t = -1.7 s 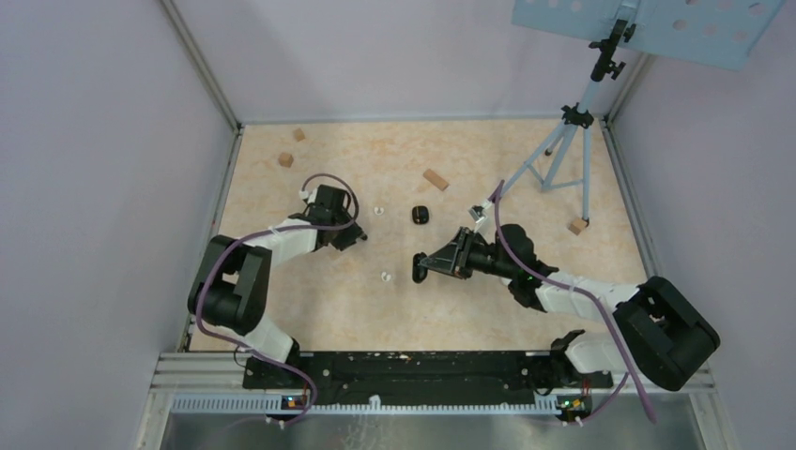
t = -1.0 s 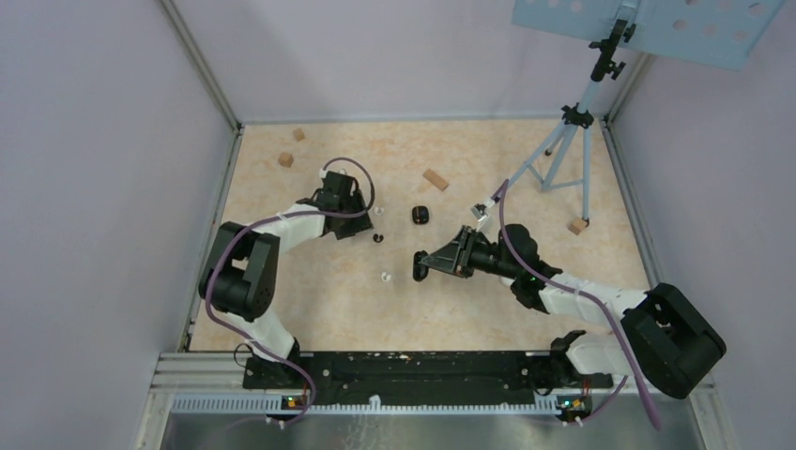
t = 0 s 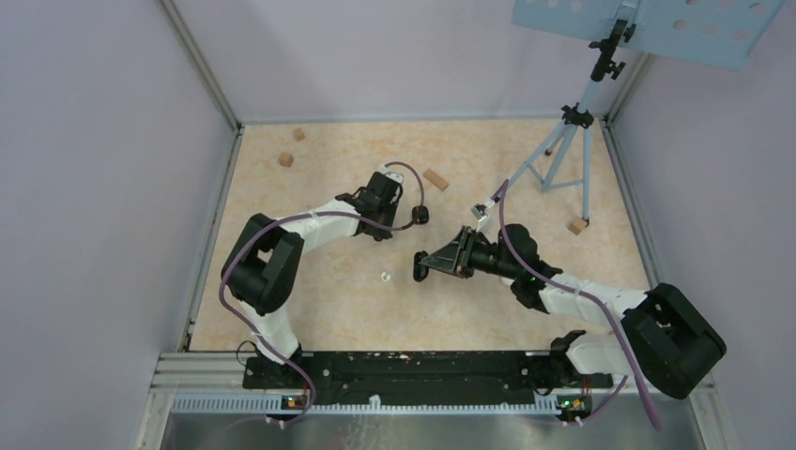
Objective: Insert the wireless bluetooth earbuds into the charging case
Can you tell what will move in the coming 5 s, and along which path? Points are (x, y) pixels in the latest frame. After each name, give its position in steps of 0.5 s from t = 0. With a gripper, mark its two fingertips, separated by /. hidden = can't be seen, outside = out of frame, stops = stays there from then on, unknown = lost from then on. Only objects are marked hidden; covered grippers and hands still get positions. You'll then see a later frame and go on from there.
robot's left gripper: (381, 232)/(386, 233) (379, 230)/(386, 231) (384, 227)/(389, 228) (380, 240)/(385, 242) (382, 236)/(387, 238) (381, 235)/(386, 237) (377, 232)/(382, 234) (372, 229)/(378, 231) (368, 225)/(372, 227) stops

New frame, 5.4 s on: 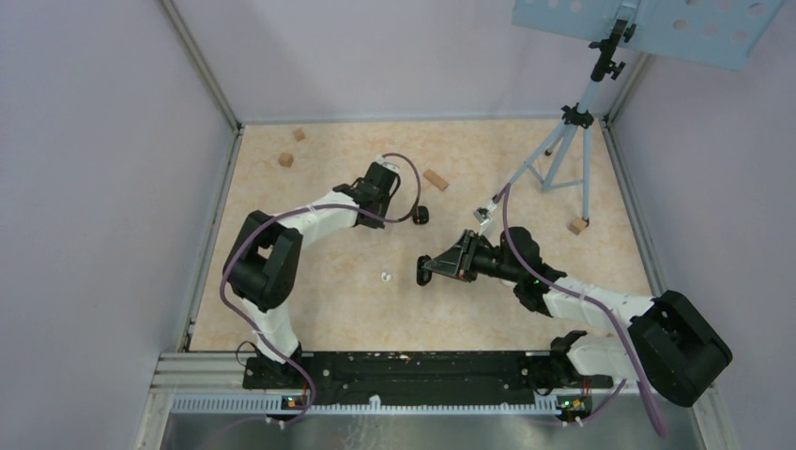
black charging case: (424, 271) (433, 255) stops
robot's left gripper: (372, 221)/(372, 221) (378, 219)/(378, 219) (410, 232)/(410, 232) (425, 221)/(425, 221) (424, 228)/(424, 228) (426, 234)/(426, 234) (423, 238)/(423, 238) stops
robot's right gripper: (426, 264)/(428, 266) (435, 250)/(437, 252) stops

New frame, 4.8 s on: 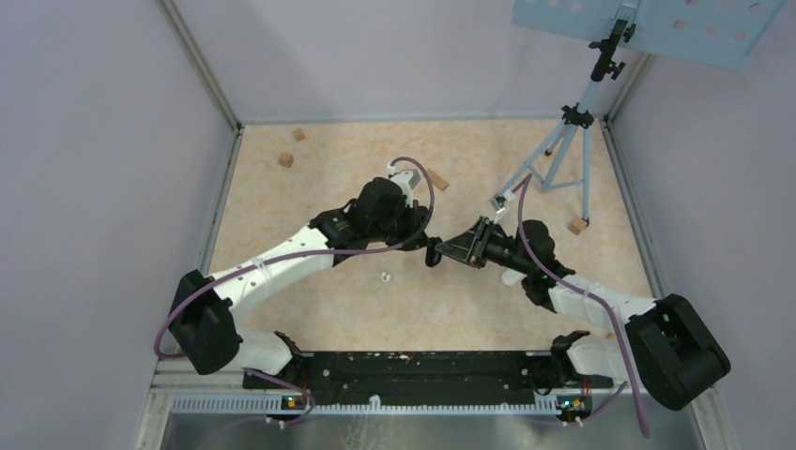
robot's left gripper: (429, 242)/(429, 242) (427, 242)/(427, 242) (426, 244)/(431, 245) (422, 242)/(434, 243) (408, 233)/(425, 235) (383, 222)/(402, 223) (382, 224)/(400, 224) (380, 227)/(399, 227) (378, 234)/(398, 234) stops
robot's right gripper: (436, 247)/(438, 248) (436, 246)/(438, 247) (436, 246)/(438, 247) (436, 245)/(438, 247) (434, 246)/(436, 248) (440, 248)/(441, 251) (449, 247)/(452, 250) (455, 237)/(476, 247) (460, 251)/(478, 256) (456, 253)/(464, 255) (456, 257)/(463, 258)

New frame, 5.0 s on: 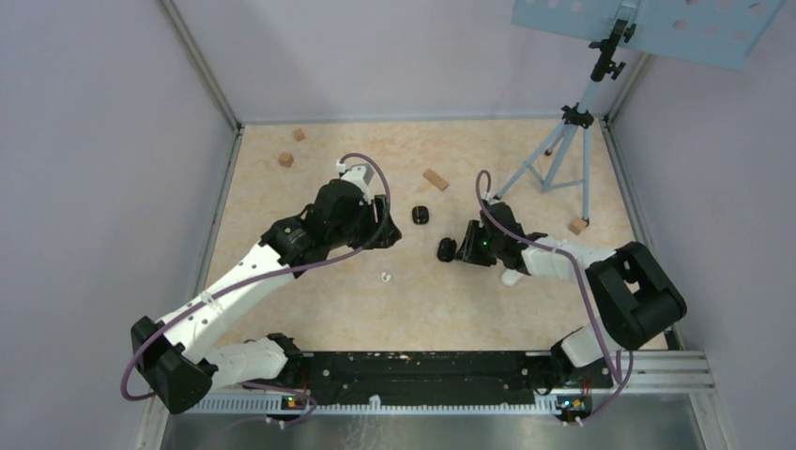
robot's left gripper: (379, 235)/(399, 234) (378, 238)/(398, 238) (376, 239)/(396, 239) (376, 239)/(396, 239) (376, 243)/(396, 243) (393, 261)/(412, 261) (396, 261)/(415, 262) (402, 265)/(421, 265) (412, 264)/(435, 265) (431, 247)/(450, 250) (436, 248)/(451, 251)
robot's right gripper: (456, 257)/(463, 258) (436, 240)/(462, 244) (440, 251)/(455, 252) (443, 252)/(457, 252) (445, 251)/(462, 253) (454, 254)/(464, 257) stops

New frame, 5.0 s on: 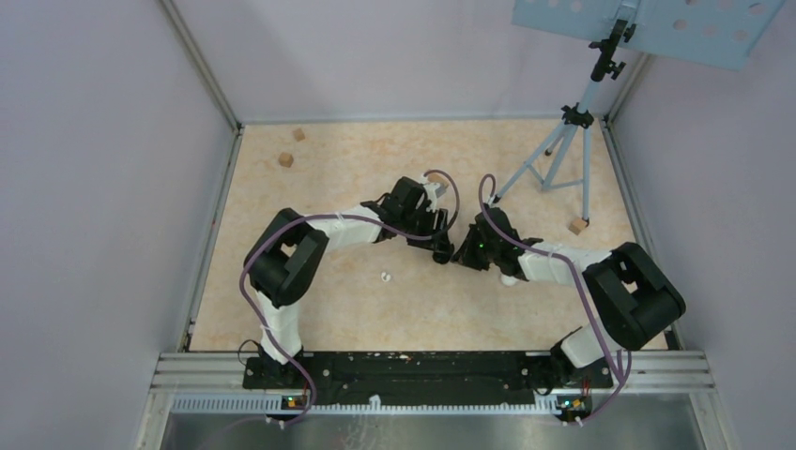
black charging case: (443, 252) (442, 251) (442, 251) (442, 250) (443, 244) (442, 233) (443, 225) stops
robot's left gripper: (436, 248)/(451, 251) (435, 250)/(446, 252) (437, 249)/(444, 250) (438, 249)/(445, 250) (437, 242)/(443, 242) (436, 235)/(440, 233) (436, 224)/(438, 221) stops
robot's right gripper: (452, 259)/(453, 259) (452, 259)/(452, 259) (456, 254)/(458, 255) (456, 250)/(469, 258) (456, 243)/(468, 255) (454, 237)/(460, 245) (452, 230)/(452, 234) (451, 222)/(448, 224) (448, 219)/(446, 222) stops

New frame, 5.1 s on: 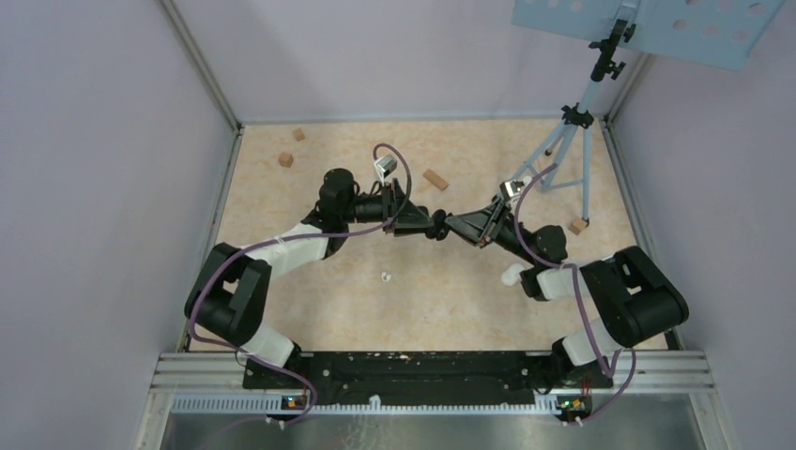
black charging case: (438, 225) (437, 232) (439, 238) (440, 241) stops
robot's left gripper: (431, 227)/(433, 221) (416, 217)/(425, 216) (429, 232)/(435, 235) (432, 238)/(436, 240) (437, 245)/(440, 247) (435, 242)/(437, 243) (437, 244)/(437, 244) stops
robot's right gripper: (445, 219)/(443, 220) (444, 226)/(443, 228) (445, 231)/(446, 234) (445, 234)/(447, 237) stops

